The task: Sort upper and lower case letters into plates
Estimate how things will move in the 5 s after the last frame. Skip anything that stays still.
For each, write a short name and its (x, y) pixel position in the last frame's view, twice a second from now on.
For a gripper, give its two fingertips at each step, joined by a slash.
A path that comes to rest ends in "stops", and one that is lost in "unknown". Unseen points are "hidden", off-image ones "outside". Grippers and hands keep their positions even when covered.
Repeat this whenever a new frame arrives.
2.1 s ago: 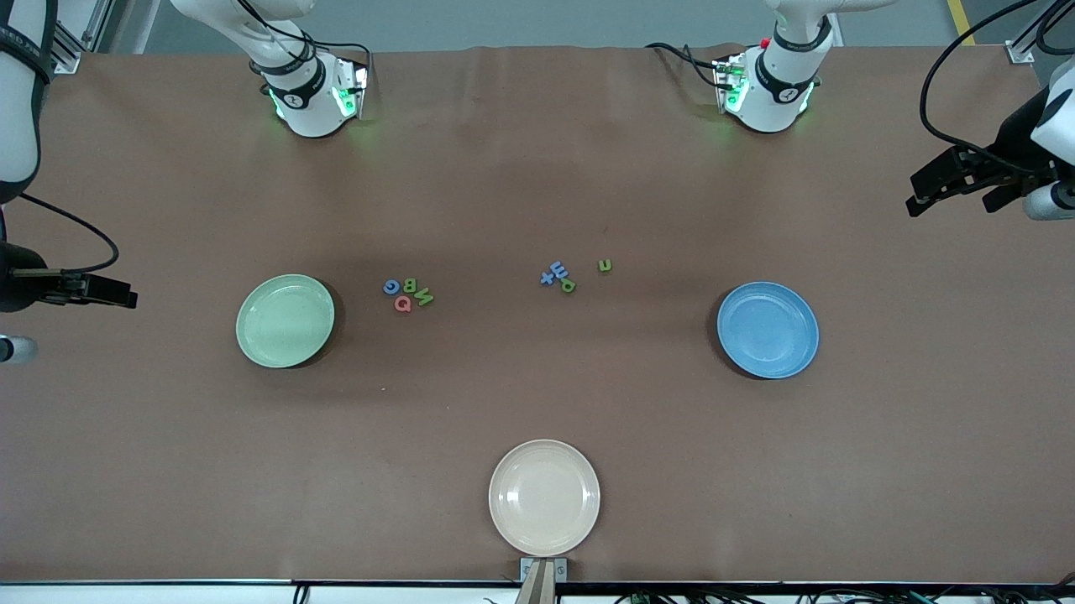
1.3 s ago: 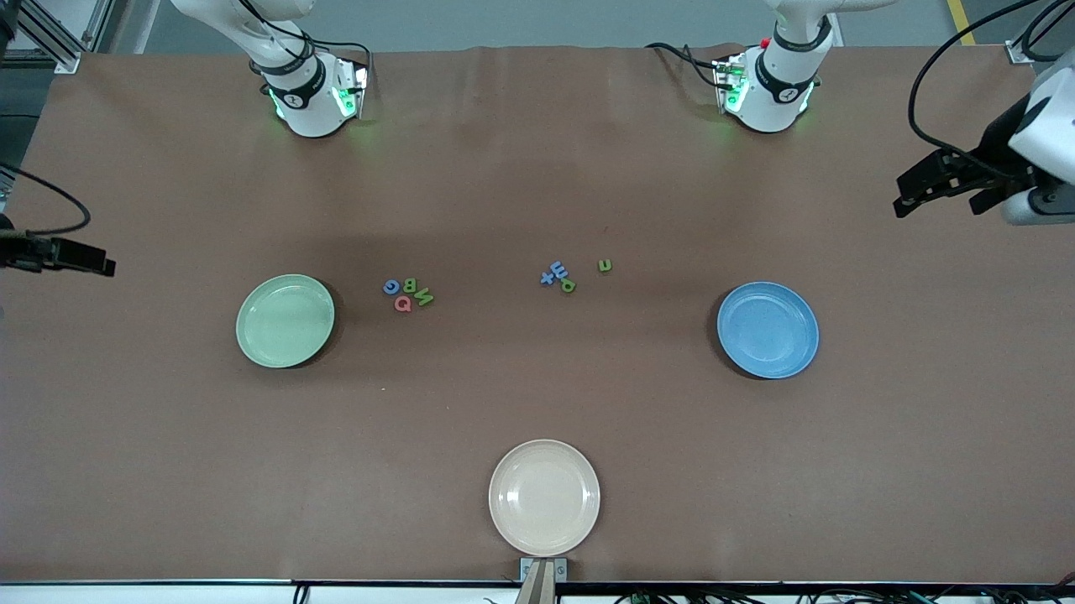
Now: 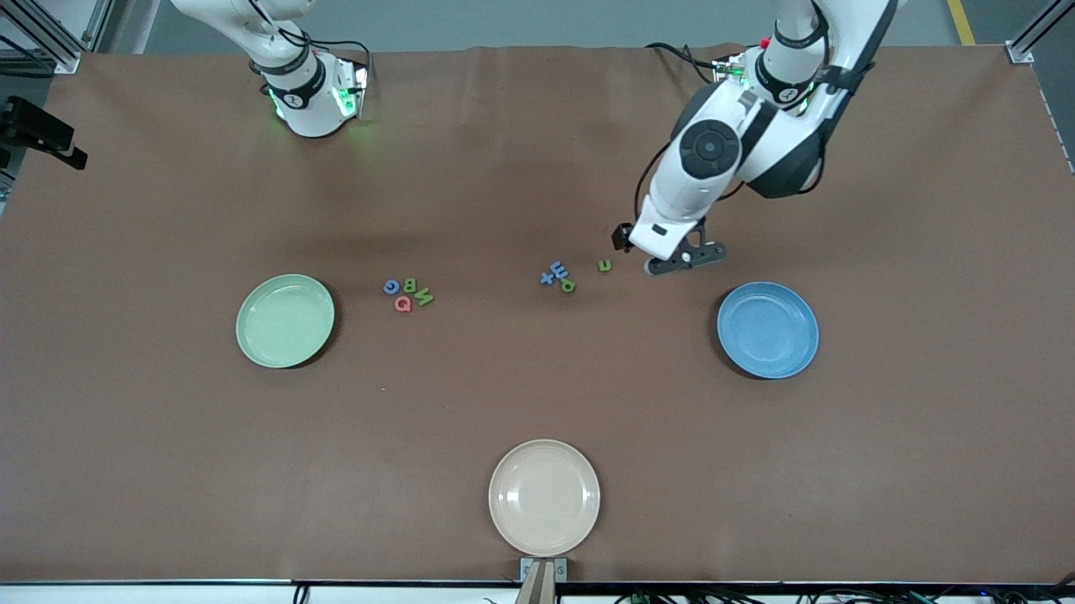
robot's left gripper: (627, 249)/(672, 238) (597, 260)/(638, 248) (587, 268)/(627, 258) (583, 264)/(617, 256) (586, 269)/(616, 264) (589, 269)/(611, 266) (591, 269)/(604, 267) (607, 277)/(618, 275) (683, 305)/(696, 302) (758, 319)/(770, 317) (777, 320)/(790, 318)
robot's right gripper: (15, 164)/(86, 165) (85, 257)/(145, 258) (175, 304)/(225, 317) (316, 312)/(354, 334) (368, 314)/(404, 335) (382, 306)/(414, 325) (394, 301)/(424, 320) (398, 301)/(424, 317) (403, 304)/(419, 313) (391, 308)/(407, 317) (303, 316)/(321, 323)

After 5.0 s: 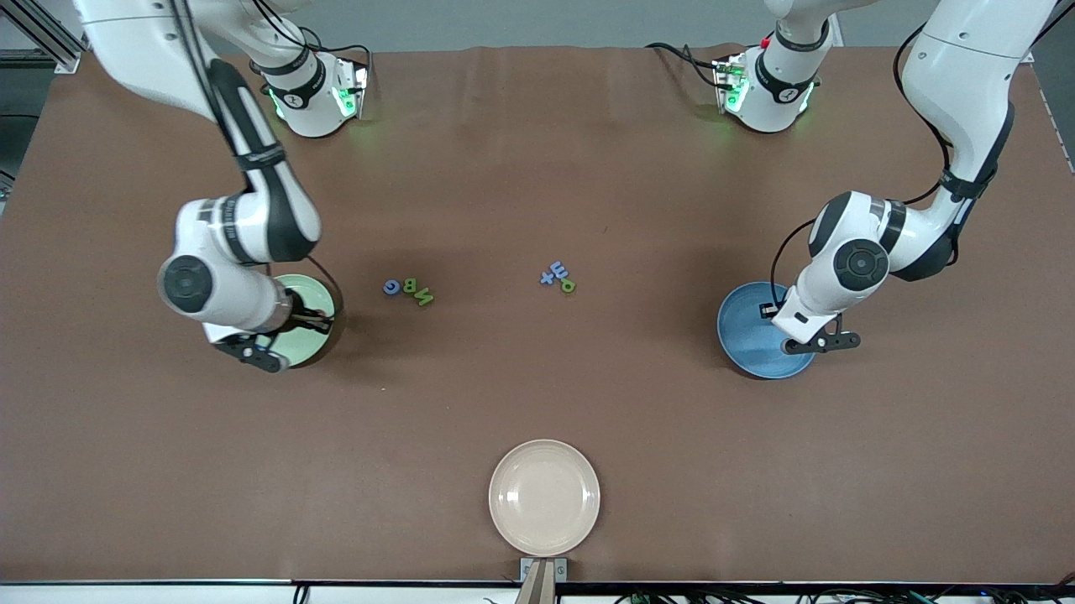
robot's left gripper: (777, 320)/(789, 318) (754, 320)/(790, 317) (647, 285)/(692, 274) (583, 272)/(616, 246) (570, 285)/(591, 250) (560, 293)/(579, 258) (561, 296)/(578, 266) (559, 297)/(575, 271) (560, 296)/(570, 280) (563, 294)/(569, 284) (590, 307)/(597, 297)
robot's right gripper: (311, 316)/(329, 324) (273, 308)/(291, 313) (273, 303)/(299, 310) (285, 299)/(323, 314) (341, 298)/(377, 317) (370, 289)/(403, 310) (377, 283)/(408, 303) (387, 278)/(414, 296) (386, 278)/(413, 296) (387, 282)/(410, 298) (392, 288)/(403, 296)

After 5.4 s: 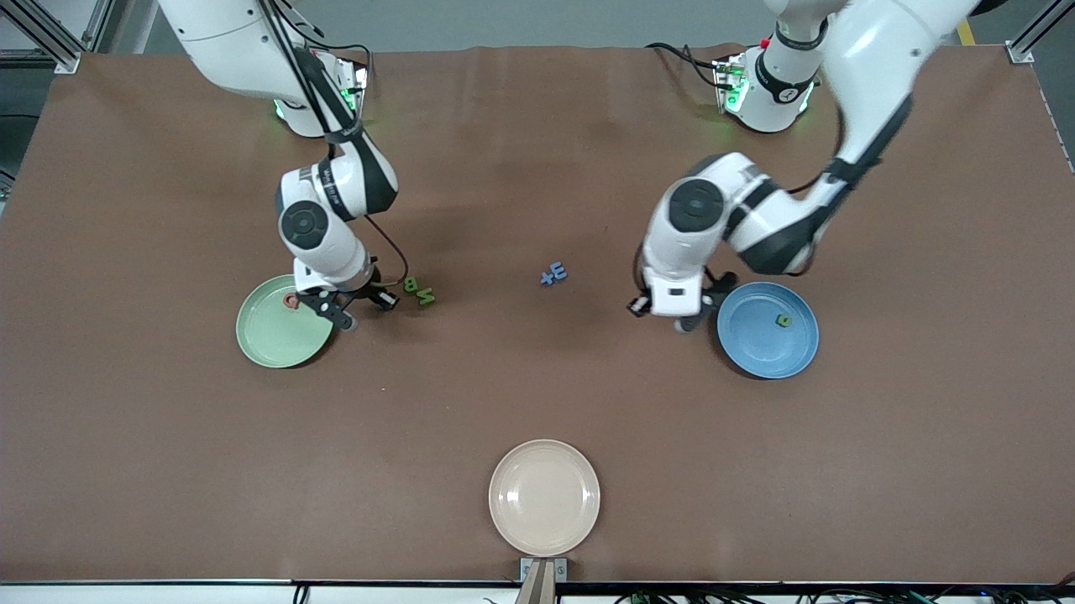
robot's left gripper: (649, 309)/(658, 299) (730, 310)/(741, 304) (750, 315)/(762, 310) (751, 313)/(762, 309) (756, 313)/(769, 310) (735, 317)/(771, 306) (646, 283)/(689, 268) (580, 261)/(621, 248) (546, 262)/(586, 250) (542, 267)/(581, 255) (545, 270)/(583, 258)
robot's right gripper: (377, 298)/(389, 306) (307, 324)/(321, 330) (293, 315)/(306, 319) (292, 305)/(318, 314) (337, 295)/(373, 314) (378, 282)/(413, 302) (387, 277)/(421, 296) (396, 271)/(429, 292) (388, 278)/(422, 299) (389, 276)/(423, 296) (395, 273)/(428, 291)

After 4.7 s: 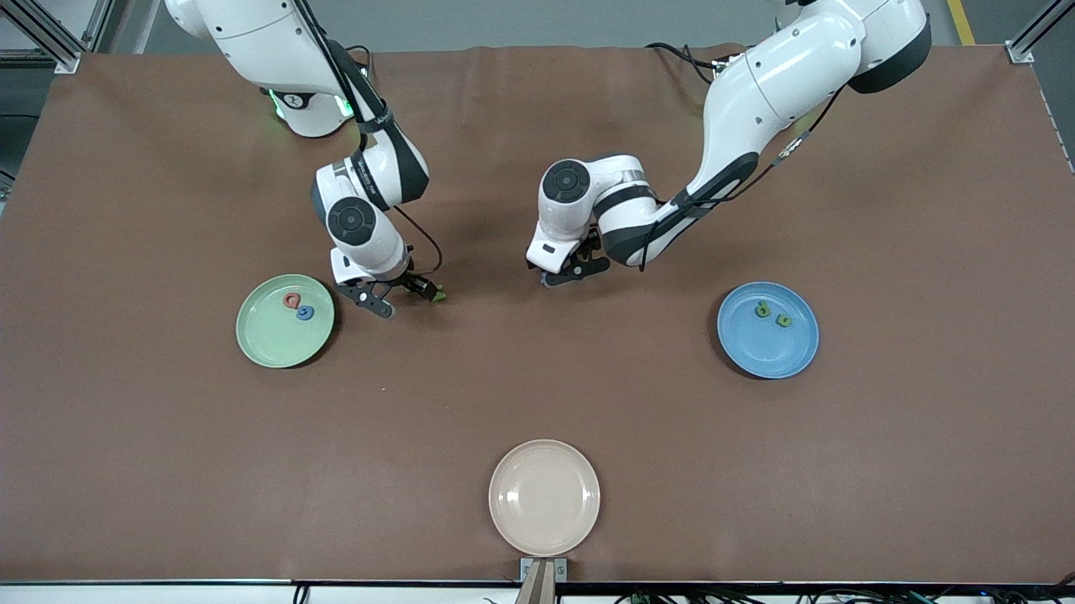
robot's left gripper: (543, 267)/(581, 256) (548, 272)/(585, 261) (551, 274)/(576, 266) (554, 273)/(569, 268) (556, 273)/(567, 269) (581, 287)/(593, 282) (679, 312)/(692, 307) (735, 322)/(748, 319) (740, 327)/(752, 324) (730, 329)/(758, 322) (680, 304)/(726, 297)
robot's right gripper: (394, 274)/(428, 293) (396, 273)/(428, 291) (397, 276)/(424, 291) (388, 280)/(415, 295) (392, 280)/(420, 294) (401, 275)/(429, 290) (406, 278)/(427, 289) (414, 284)/(415, 285) (411, 289)/(414, 290) (418, 282)/(445, 297) (428, 272)/(446, 307)

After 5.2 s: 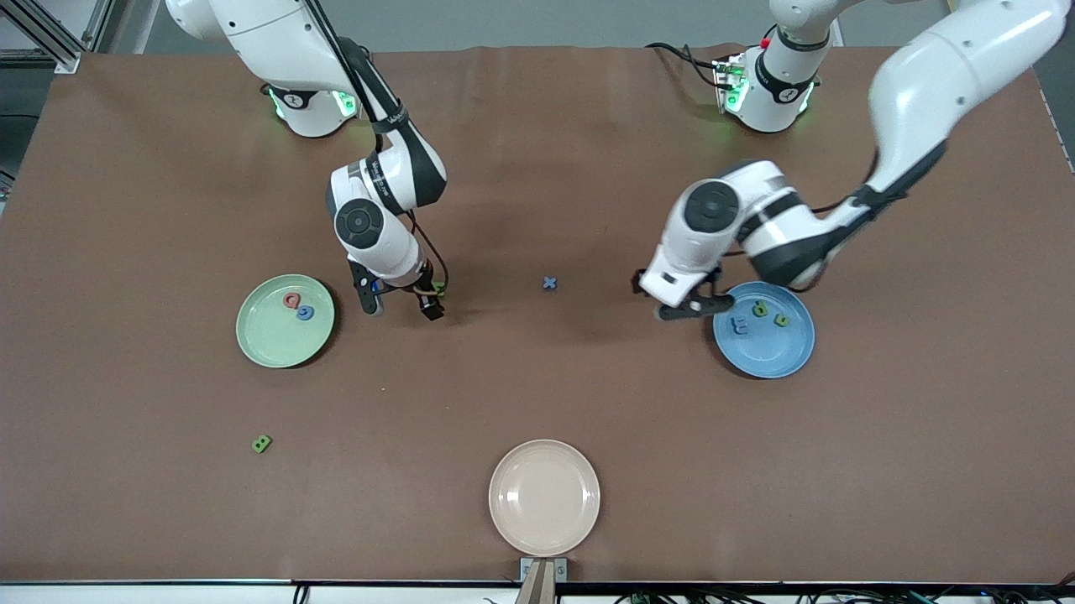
robot's left gripper: (649, 293)/(694, 286) (573, 272)/(616, 265) (541, 275)/(583, 268) (533, 279)/(574, 273) (531, 283)/(570, 280) (537, 284)/(563, 282) (541, 284)/(557, 283) (542, 285)/(554, 284) (566, 299)/(578, 296) (647, 314)/(661, 312) (722, 340)/(735, 337)
robot's right gripper: (427, 271)/(441, 308) (432, 268)/(442, 304) (436, 271)/(446, 304) (436, 280)/(443, 299) (430, 285)/(435, 299) (377, 309)/(385, 322) (281, 327)/(293, 338) (262, 321)/(273, 331) (258, 315)/(284, 337) (229, 338)/(271, 356) (239, 377)/(274, 399)

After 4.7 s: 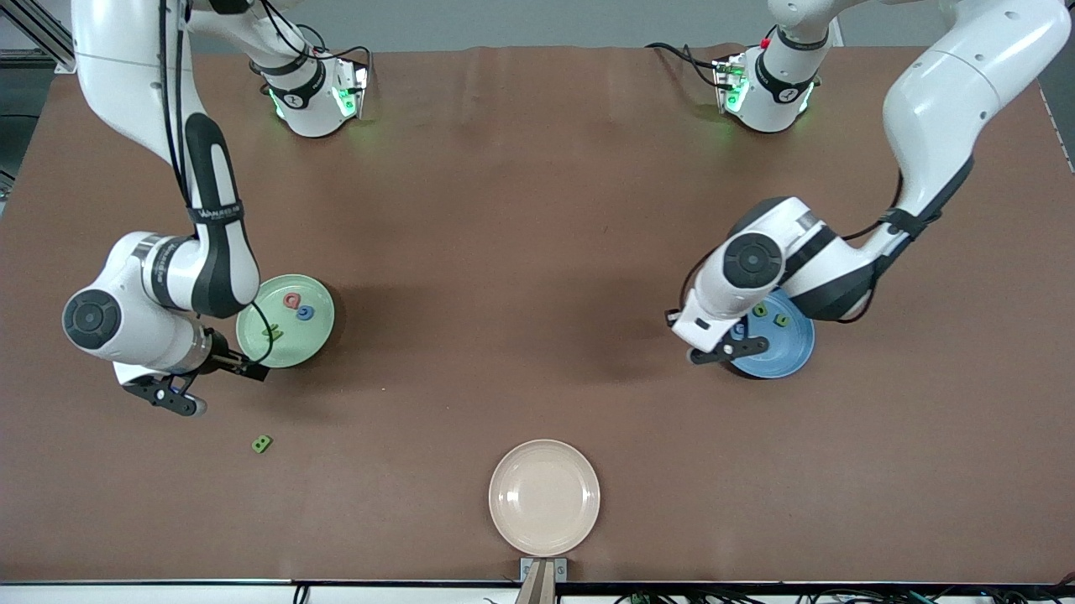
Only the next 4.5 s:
green letter B: (262, 445) (262, 445) hidden hidden hidden hidden hidden hidden hidden (292, 334)
robot's left gripper: (689, 326)/(703, 324) (745, 349)/(758, 347) (763, 351)/(776, 349) (752, 353)/(789, 347) (754, 355)/(800, 348) (785, 346)/(832, 342) (882, 298)/(935, 299) (920, 247)/(983, 244) (894, 246)/(961, 241) (932, 241)/(1001, 235)
robot's right gripper: (225, 355)/(266, 373) (245, 393)/(276, 421) (245, 420)/(272, 450) (253, 427)/(275, 451) (260, 437)/(268, 445) (259, 417)/(269, 425) (242, 372)/(252, 379) (283, 340)/(293, 346) (287, 327)/(298, 334) (206, 325)/(251, 342)

